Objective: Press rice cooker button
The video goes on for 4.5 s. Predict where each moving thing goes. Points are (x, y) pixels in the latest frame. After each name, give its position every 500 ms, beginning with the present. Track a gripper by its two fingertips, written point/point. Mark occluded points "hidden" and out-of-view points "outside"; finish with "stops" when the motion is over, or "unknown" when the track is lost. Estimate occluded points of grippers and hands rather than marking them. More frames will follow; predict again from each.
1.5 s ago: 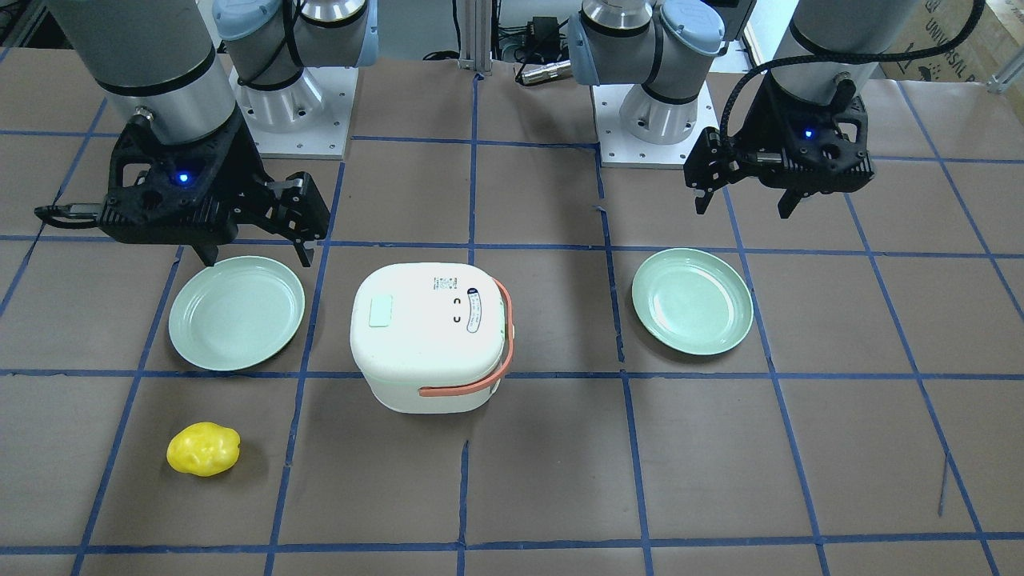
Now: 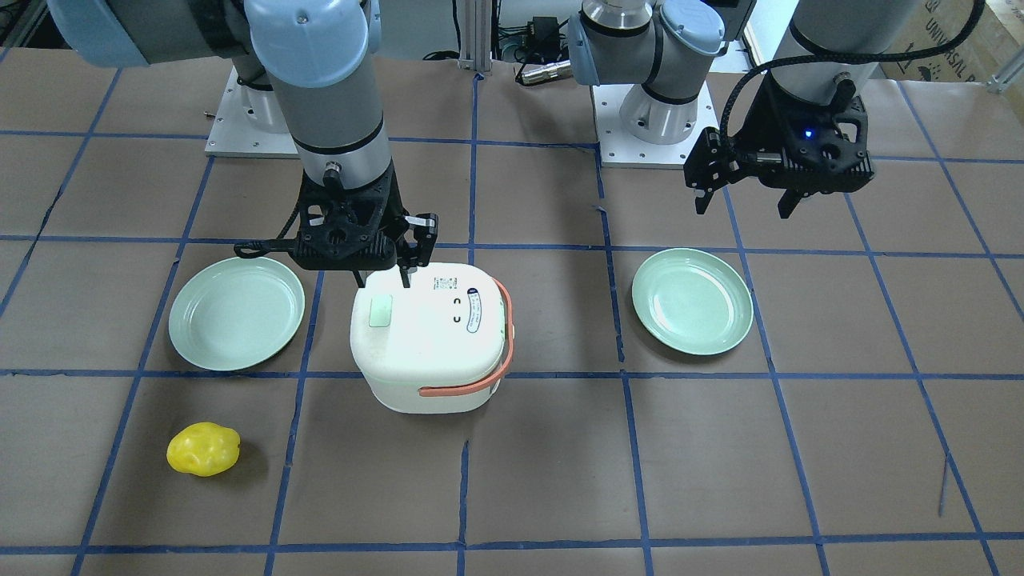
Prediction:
white rice cooker lid: (427, 317) (427, 317) (427, 317) (427, 317) (427, 317) (427, 317) (424, 317) (444, 307) (466, 296) (488, 285)
robot's right gripper: (401, 286)/(371, 287) (372, 302)/(371, 302) (371, 306)/(371, 306) (379, 304)/(378, 304) (382, 306)/(381, 306) (380, 307)/(380, 307) (380, 307)/(380, 307) (378, 302)/(377, 302) (365, 251)/(321, 251) (295, 240)/(199, 240)

